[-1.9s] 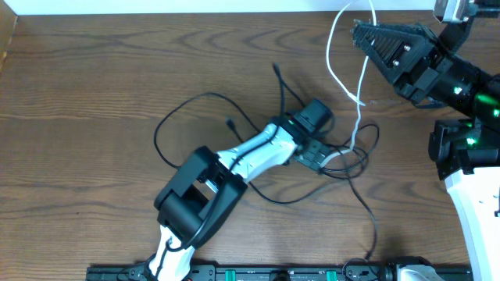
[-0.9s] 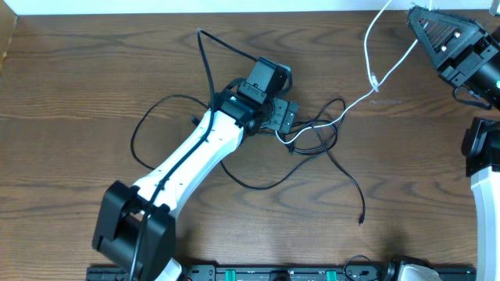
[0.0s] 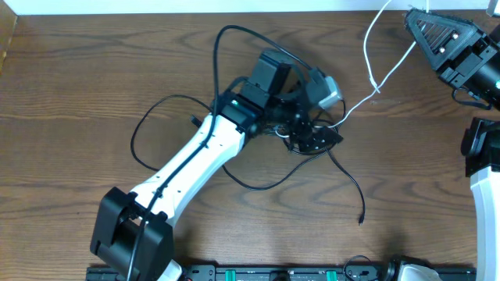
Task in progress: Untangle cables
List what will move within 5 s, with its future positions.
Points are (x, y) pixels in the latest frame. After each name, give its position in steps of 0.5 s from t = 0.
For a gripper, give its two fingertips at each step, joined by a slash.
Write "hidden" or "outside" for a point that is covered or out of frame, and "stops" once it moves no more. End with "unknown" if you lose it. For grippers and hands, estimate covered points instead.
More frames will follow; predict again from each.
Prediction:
white cable: (366, 67) (359, 69) (359, 69) (357, 69) (347, 72) (332, 78) (320, 83) (317, 83) (317, 81) (368, 76) (453, 76)
short black cable: (300, 150) (300, 150) (300, 150) (300, 150) (296, 149) (288, 149) (287, 151) (296, 157) stops
robot's left gripper: (331, 105)/(343, 141) (344, 107)/(356, 142) (365, 125)/(366, 127) (367, 115)/(367, 116) (327, 60)/(328, 61) (319, 37)/(320, 39) (335, 40)/(335, 42) (335, 36)/(336, 39) (331, 33)/(333, 37) (308, 34)/(327, 64) (284, 82)/(310, 106)
robot's right gripper: (409, 18)/(409, 18) (397, 25)/(397, 25) (396, 26)/(396, 26) (396, 26)/(396, 26) (400, 29)/(400, 29) (383, 56)/(384, 57) (334, 74)/(344, 69) (314, 78)/(324, 74) (319, 77)/(319, 77) (368, 55)/(368, 55) (492, 55)/(492, 55)

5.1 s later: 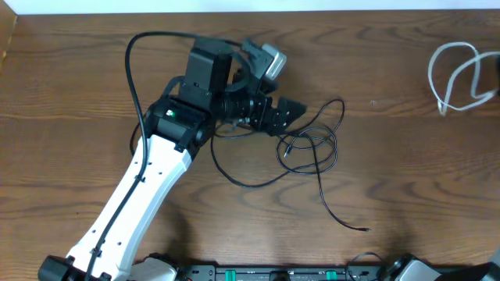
white cable: (464, 78) hidden (496, 143) (497, 143) hidden hidden hidden hidden hidden hidden hidden
robot's left gripper: (278, 88)/(305, 110) (258, 104)/(288, 120) (258, 106)/(288, 120) (258, 106)/(289, 121) (255, 105)/(286, 120) (212, 108)/(249, 115) (189, 105)/(227, 108) stops
robot's right gripper: outside outside outside outside (445, 93)/(463, 114) (344, 113)/(369, 120) (313, 149)/(338, 147) (299, 171)/(318, 165) (292, 172)/(312, 167) (311, 161)/(341, 158) (314, 158)/(341, 156)

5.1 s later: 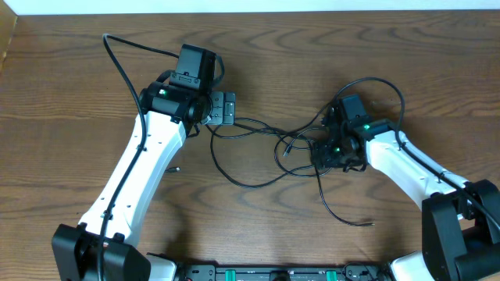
long black cable: (242, 139) (241, 136) (241, 133) (241, 129) stops
short black cable: (298, 157) (286, 143) (276, 126) (279, 102) (280, 94) (278, 98) (275, 100) (273, 101) (271, 101) (273, 100) (276, 99)
robot's left gripper: (188, 106)/(228, 109) (188, 104)/(228, 107) (188, 104)/(228, 107) (191, 104)/(231, 107) (221, 103)/(257, 107) (250, 83)/(278, 101) (251, 68)/(279, 88) (230, 68)/(259, 83) (239, 74)/(257, 83) (239, 76)/(256, 86) (243, 79)/(252, 83)
robot's right gripper: (312, 160)/(333, 159) (306, 157)/(306, 157) (281, 81)/(281, 81) (288, 49)/(288, 49) (290, 57)/(290, 57) (286, 62)/(286, 62) (282, 66)/(282, 66) (282, 67)/(282, 67) (280, 68)/(280, 68) (284, 65)/(284, 65) (285, 64)/(285, 64)

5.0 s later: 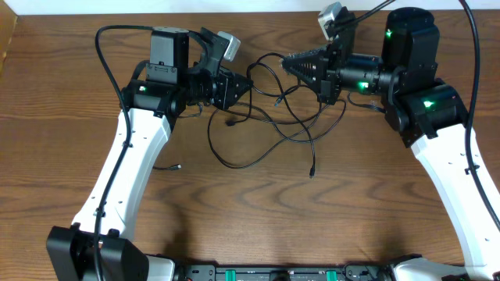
short black cable: (276, 99) (277, 100) (278, 102) (277, 102) (273, 100) (273, 98) (265, 97) (241, 92) (179, 80) (206, 85) (208, 87)
robot's left gripper: (243, 79)/(252, 83) (240, 78)/(255, 84) (248, 82)/(262, 86) (253, 85)/(261, 87) (243, 82)/(255, 83) (253, 76)/(254, 76) (251, 76)/(253, 76) (208, 65)/(209, 64) (171, 63)/(172, 62) (192, 54)/(193, 54) (200, 53)/(200, 54)
robot's right gripper: (285, 64)/(285, 64) (285, 64)/(285, 64) (283, 66)/(283, 66) (281, 68)/(281, 68) (280, 63)/(280, 63) (281, 64)/(281, 64) (289, 72)/(289, 72) (308, 106)/(308, 106) (328, 114)/(328, 114) (318, 116)/(339, 108) (296, 105)/(324, 87)

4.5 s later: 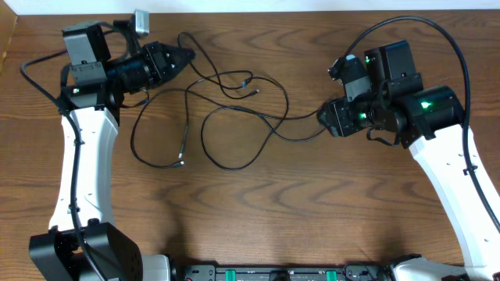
short black cable: (206, 85) (208, 87) (209, 89) (223, 90) (217, 92) (212, 94) (211, 95) (223, 98) (228, 98) (239, 89) (292, 80)
robot's left gripper: (192, 54)/(193, 54) (200, 53)/(200, 54) (207, 72)/(207, 73) (200, 74)/(200, 76) (192, 72)/(192, 73) (193, 74)/(193, 75) (193, 75)/(193, 76) (207, 79)/(207, 80) (216, 80)/(216, 81) (205, 70)/(206, 71) (181, 74)/(182, 74)
robot's right gripper: (318, 116)/(339, 108) (296, 105)/(324, 87) (279, 118)/(305, 99) (312, 114)/(345, 115) (299, 102)/(323, 98) (265, 104)/(274, 74) (251, 117)/(251, 75) (244, 113)/(243, 87) (243, 100)/(243, 100) (270, 74)/(270, 74) (342, 58)/(342, 58)

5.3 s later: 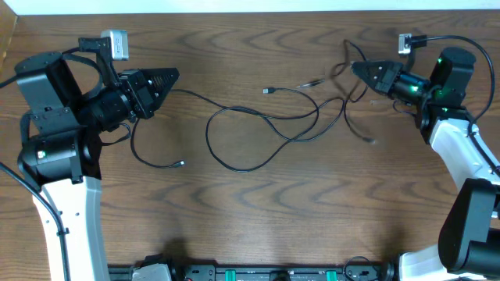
short black cable: (345, 86) (326, 69) (302, 79) (292, 96) (284, 113) (271, 127) (266, 131) (266, 131) (263, 129) (255, 129) (251, 132)
robot's left gripper: (176, 72)/(177, 72) (178, 77)/(179, 77) (198, 80)/(199, 80) (220, 88)/(224, 89) (215, 80)/(224, 82) (220, 104)/(231, 110) (235, 110)/(244, 121) (235, 112)/(243, 122) (228, 114)/(236, 131) (229, 114)/(238, 133) (230, 116)/(239, 135)
robot's right gripper: (353, 66)/(353, 66) (339, 53)/(339, 53) (309, 67)/(309, 67) (311, 72)/(311, 72) (296, 97)/(296, 97) (277, 112)/(277, 112) (275, 114)/(275, 114) (275, 114)/(275, 114) (275, 113)/(275, 113) (262, 113)/(262, 113) (261, 112)/(261, 112)

